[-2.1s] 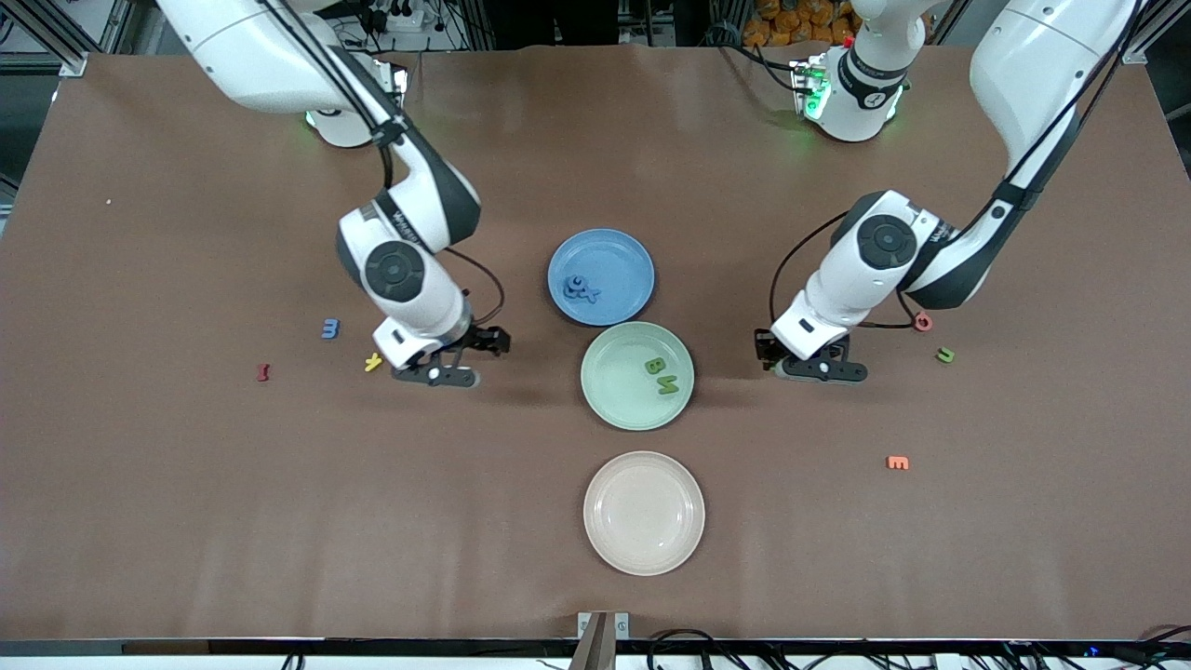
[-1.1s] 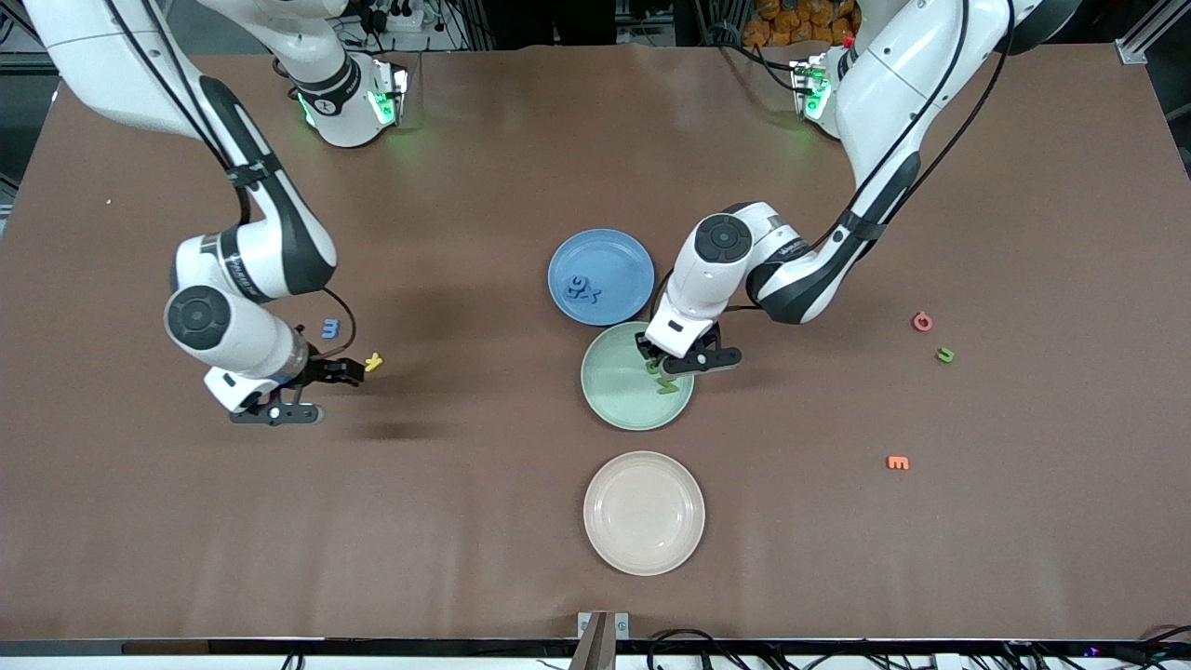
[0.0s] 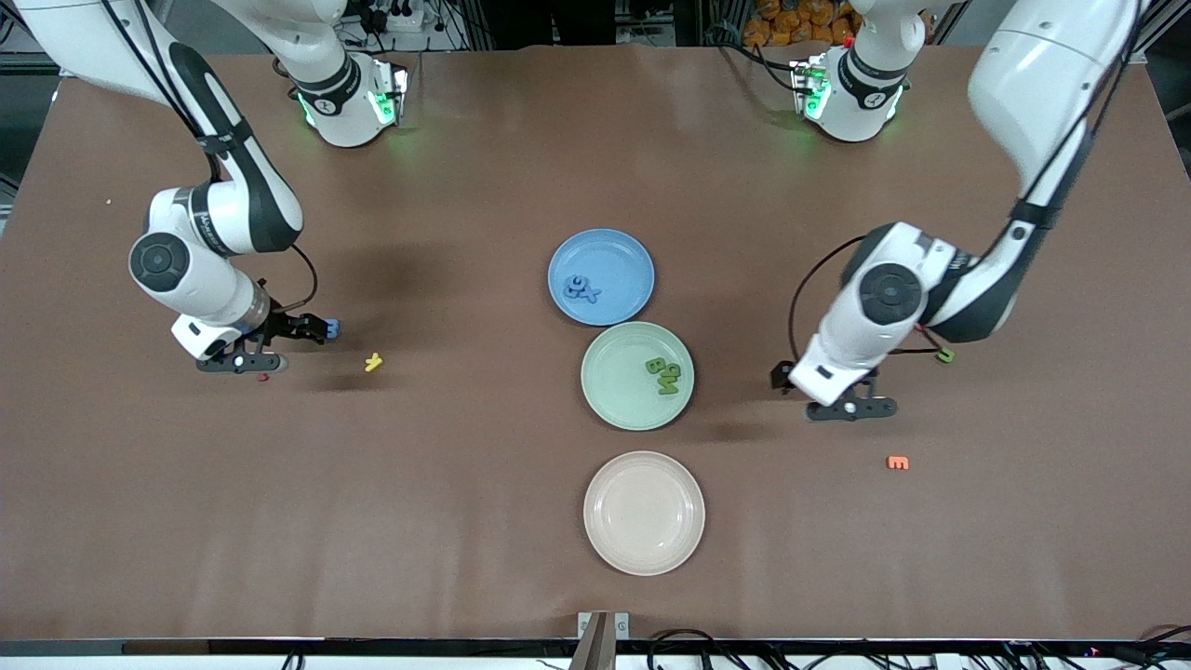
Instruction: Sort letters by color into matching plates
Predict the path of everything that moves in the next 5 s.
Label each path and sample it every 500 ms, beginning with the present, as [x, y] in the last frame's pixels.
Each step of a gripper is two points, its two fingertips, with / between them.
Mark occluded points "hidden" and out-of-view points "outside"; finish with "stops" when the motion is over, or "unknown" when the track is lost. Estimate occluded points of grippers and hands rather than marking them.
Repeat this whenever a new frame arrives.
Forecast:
robot's left gripper: [785, 390]/[837, 386] [868, 356]/[918, 361] [897, 337]/[946, 350] [905, 339]/[954, 352] [908, 339]/[953, 352] [920, 340]/[964, 355] stops
robot's right gripper: [271, 341]/[320, 340] [287, 324]/[333, 322] [299, 324]/[344, 322] [308, 327]/[351, 324] [313, 329]/[343, 326] [316, 329]/[337, 327] [317, 333]/[338, 331] [321, 335]/[334, 334] [322, 336]/[335, 335] [338, 341]/[352, 341] [391, 339]/[404, 339]

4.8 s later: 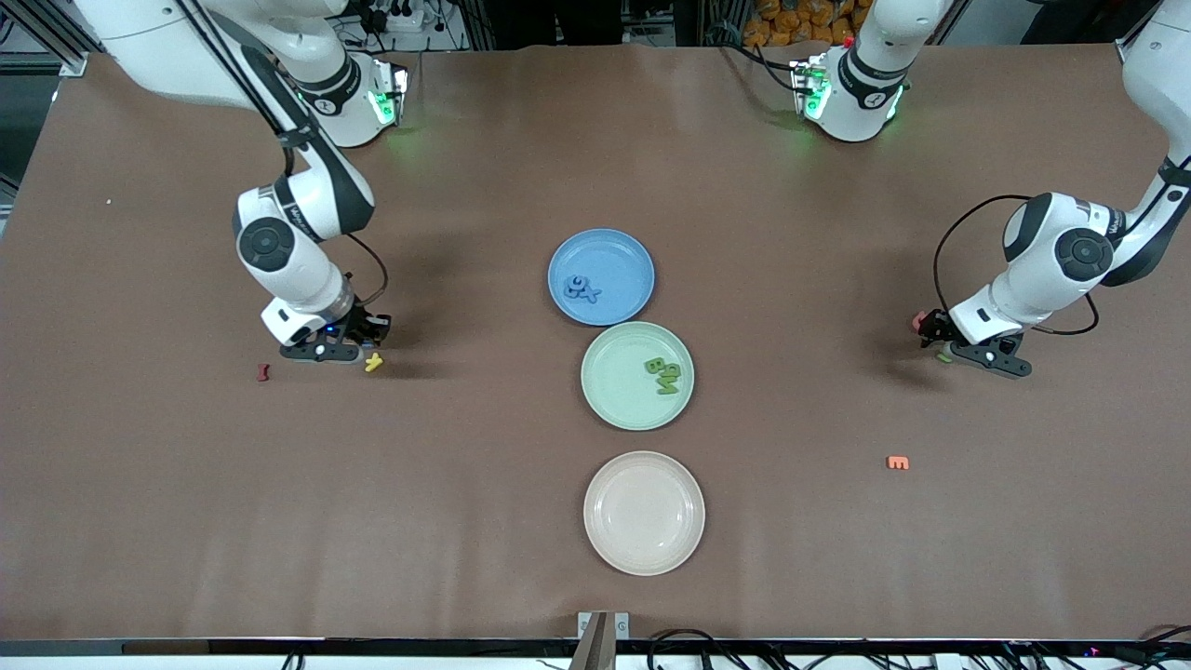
green U-shaped letter: [944, 354] [944, 354] [945, 355] [949, 357] [949, 358] [949, 359] [941, 379] [904, 391] [862, 395] hidden hidden
robot's left gripper: [926, 344]/[968, 358] [929, 346]/[965, 358] [940, 353]/[960, 359] [945, 354]/[959, 359] [945, 354]/[959, 359] [946, 356]/[960, 361] [935, 377]/[949, 382] [900, 390]/[916, 393] [834, 384]/[850, 386] [764, 370]/[779, 369] [698, 350]/[713, 348]
robot's right gripper: [361, 341]/[374, 342] [419, 326]/[433, 326] [472, 310]/[487, 309] [524, 291]/[537, 287] [555, 281]/[568, 276] [571, 285]/[599, 277] [524, 325]/[572, 312] [411, 390]/[462, 377] [301, 420]/[354, 406] [232, 417]/[289, 407] [152, 380]/[218, 375]

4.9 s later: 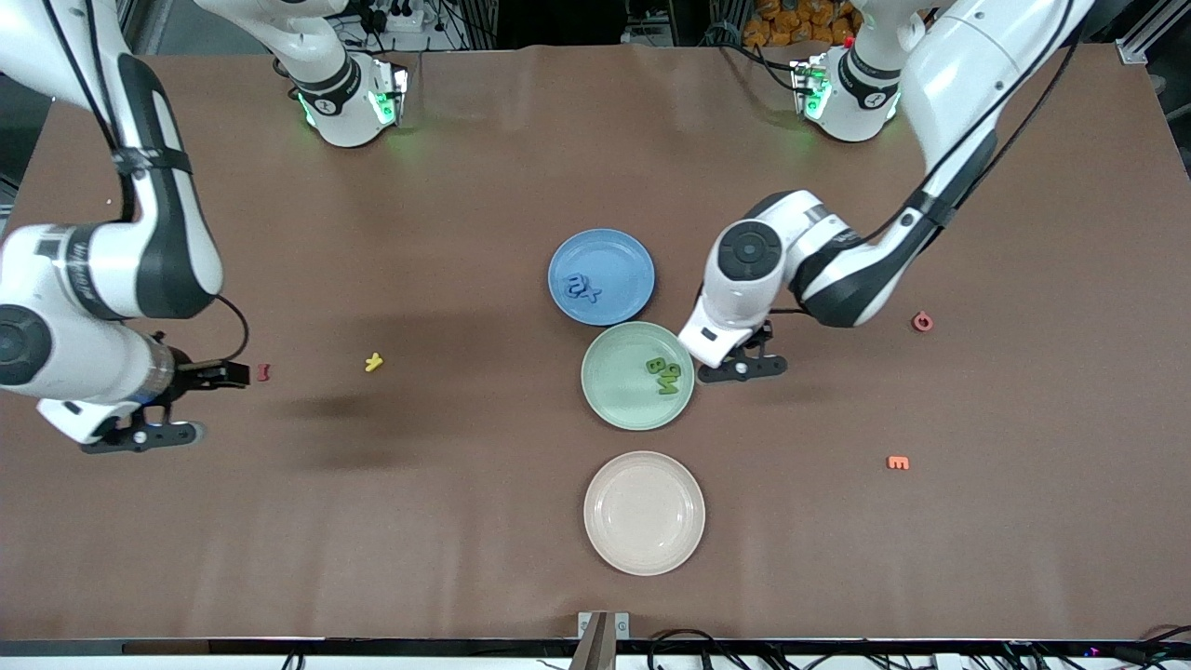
robot's left gripper: [715, 354]/[730, 352] [673, 346]/[688, 343] [656, 360]/[670, 356] [640, 380]/[685, 366] [672, 414]/[724, 395] [731, 436]/[789, 419] [858, 415]/[925, 411] [932, 351]/[1003, 351] [992, 266]/[1067, 262] [999, 221]/[1077, 218] [983, 190]/[1062, 189]
robot's right gripper: [179, 389]/[242, 383] [88, 345]/[163, 345] [28, 269]/[109, 273] [10, 230]/[93, 233] [25, 245]/[105, 246] [56, 263]/[134, 266] [58, 270]/[135, 273] [64, 273]/[141, 275] [76, 282]/[153, 283] [83, 284]/[159, 285] [87, 293]/[164, 293]

